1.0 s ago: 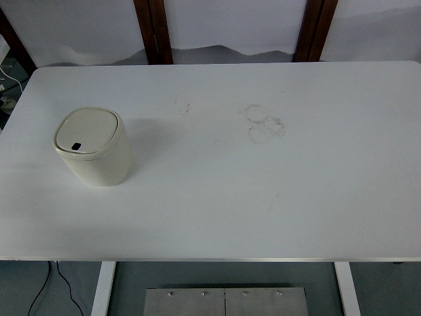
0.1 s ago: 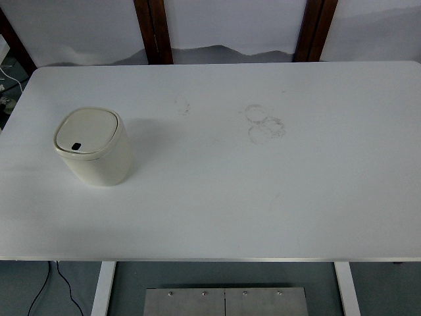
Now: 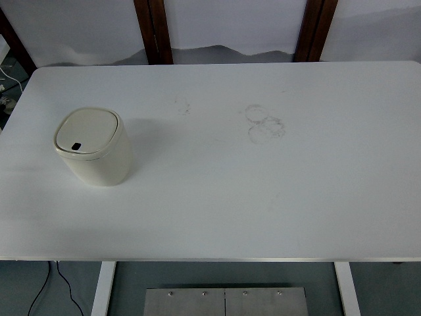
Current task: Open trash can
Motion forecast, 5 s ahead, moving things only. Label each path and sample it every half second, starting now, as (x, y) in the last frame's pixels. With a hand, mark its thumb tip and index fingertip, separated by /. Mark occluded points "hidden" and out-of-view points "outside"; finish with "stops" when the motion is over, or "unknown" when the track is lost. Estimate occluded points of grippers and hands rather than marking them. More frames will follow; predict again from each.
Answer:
black and white robot hand: outside outside outside outside outside (66, 111)/(65, 104) (69, 129)/(71, 114) (75, 148)/(77, 127) (65, 158)/(69, 139) (64, 159)/(69, 140) (69, 156)/(73, 138)

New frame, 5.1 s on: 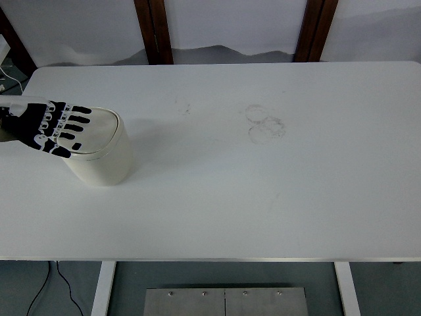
cream trash can lid: (87, 131) (87, 131) (87, 131) (86, 125) (84, 103) (87, 95) stops
black and white robot hand: (70, 155)/(74, 138) (72, 157)/(77, 140) (75, 158)/(80, 142) (77, 150)/(82, 133) (74, 110)/(82, 91) (64, 51)/(75, 32) outside outside outside outside outside

